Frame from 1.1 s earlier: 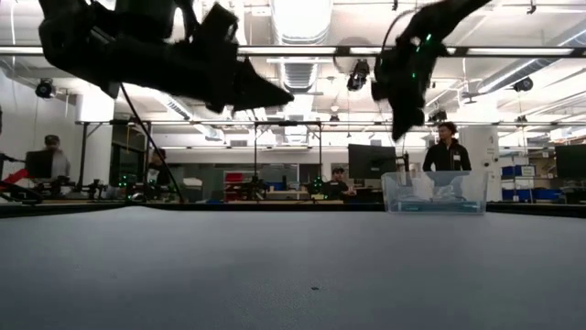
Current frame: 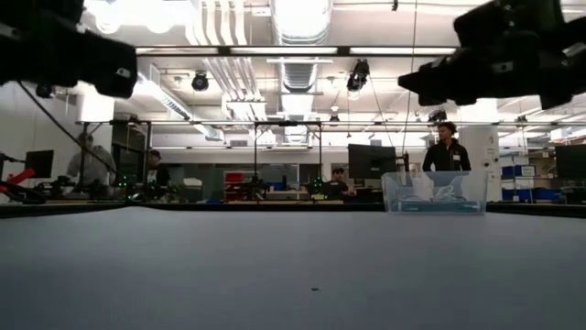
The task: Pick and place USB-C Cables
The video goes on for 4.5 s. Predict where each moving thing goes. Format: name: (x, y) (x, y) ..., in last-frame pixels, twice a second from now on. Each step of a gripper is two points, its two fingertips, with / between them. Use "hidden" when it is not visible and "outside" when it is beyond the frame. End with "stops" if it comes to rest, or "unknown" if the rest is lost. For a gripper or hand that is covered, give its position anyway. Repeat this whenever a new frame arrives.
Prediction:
robot's left gripper: (131, 44)/(129, 43) (137, 52)/(136, 51) (138, 57)/(137, 57) (140, 70)/(139, 70) (142, 84)/(141, 84) (143, 105)/(142, 105) (142, 133)/(140, 134) (138, 159)/(136, 160) (133, 181)/(132, 182) (128, 198)/(126, 199)
robot's right gripper: (397, 78)/(396, 78) (425, 71)/(425, 71) (451, 14)/(451, 14) outside (463, 23)/(463, 23) (455, 106)/(455, 106) (457, 117)/(457, 117) stops

